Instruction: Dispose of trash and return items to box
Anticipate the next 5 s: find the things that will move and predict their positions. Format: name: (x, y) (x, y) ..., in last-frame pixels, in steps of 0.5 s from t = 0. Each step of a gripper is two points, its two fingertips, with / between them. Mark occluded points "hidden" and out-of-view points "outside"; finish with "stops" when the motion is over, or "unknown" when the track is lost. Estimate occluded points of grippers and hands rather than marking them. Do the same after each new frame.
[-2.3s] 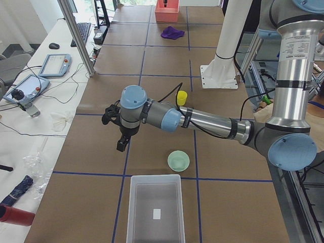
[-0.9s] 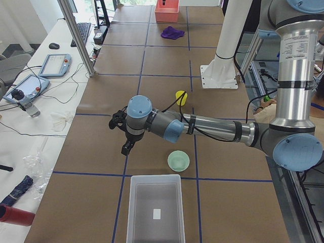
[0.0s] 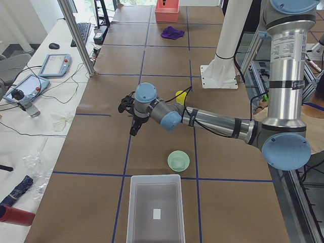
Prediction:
yellow cup: (181, 98) hidden hidden hidden (181, 98) (179, 99) (174, 99) (165, 98) (156, 119) (150, 161) (146, 190)
robot's left gripper: (135, 134)/(143, 121) (151, 116)/(154, 103) (171, 105)/(172, 93) (182, 105)/(182, 94) (181, 108)/(181, 97) (179, 108)/(179, 101) (179, 100)/(179, 100) (169, 96)/(169, 96) (149, 131)/(149, 130) (143, 182)/(144, 181) (141, 196)/(141, 195)

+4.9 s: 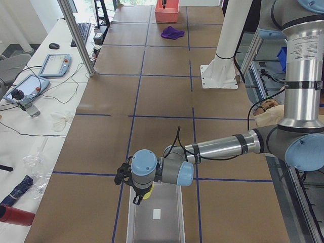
purple cloth: (172, 33) (172, 33) (172, 33) (172, 33) (172, 33) (172, 33) (172, 33) (172, 31) (167, 16) (167, 6) (171, 3)
robot's left gripper: (142, 196)/(142, 195) (144, 192)/(144, 191) (146, 195)/(146, 195) (143, 195)/(146, 187) (134, 168)/(139, 157) (133, 151)/(137, 139) (133, 147)/(137, 135) (136, 141)/(140, 128) (137, 139)/(141, 127) (139, 135)/(142, 123) (141, 133)/(143, 120)
robot's right gripper: (165, 9)/(164, 6) (165, 10)/(164, 7) (165, 11)/(164, 7) (165, 13)/(164, 10) (165, 22)/(165, 18) (167, 27)/(168, 23) (169, 31)/(170, 27) (170, 31)/(170, 30) (165, 11)/(165, 11) outside outside

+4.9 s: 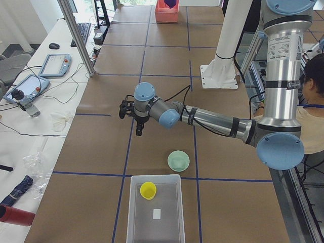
light green bowl: (178, 161) (178, 161) (178, 161) (178, 161) (178, 159) (178, 158) (165, 164) (149, 172) (146, 189) (145, 209) (144, 228)
purple cloth: (171, 2) (170, 6) (170, 9) stops
robot's left gripper: (139, 134)/(142, 121) (153, 136)/(155, 124) (166, 152)/(166, 140) (170, 158)/(170, 146) (176, 158)/(175, 146) (178, 155)/(178, 150) (168, 137)/(168, 137) (148, 157)/(148, 156) (140, 197)/(140, 197) (139, 212)/(140, 211) (145, 216)/(145, 216)
robot's right gripper: outside outside outside outside (160, 0)/outside (158, 3)/(160, 1) stops

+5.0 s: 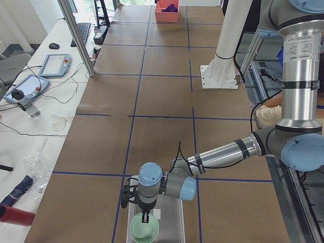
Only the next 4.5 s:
robot's left gripper: (145, 216)/(145, 216) (144, 211)/(144, 208) (137, 173)/(141, 158) (139, 148)/(144, 132) (140, 150)/(146, 134) (142, 152)/(148, 137) (146, 163)/(153, 146) (147, 174)/(153, 157) (142, 175)/(150, 158) (142, 164)/(150, 148)

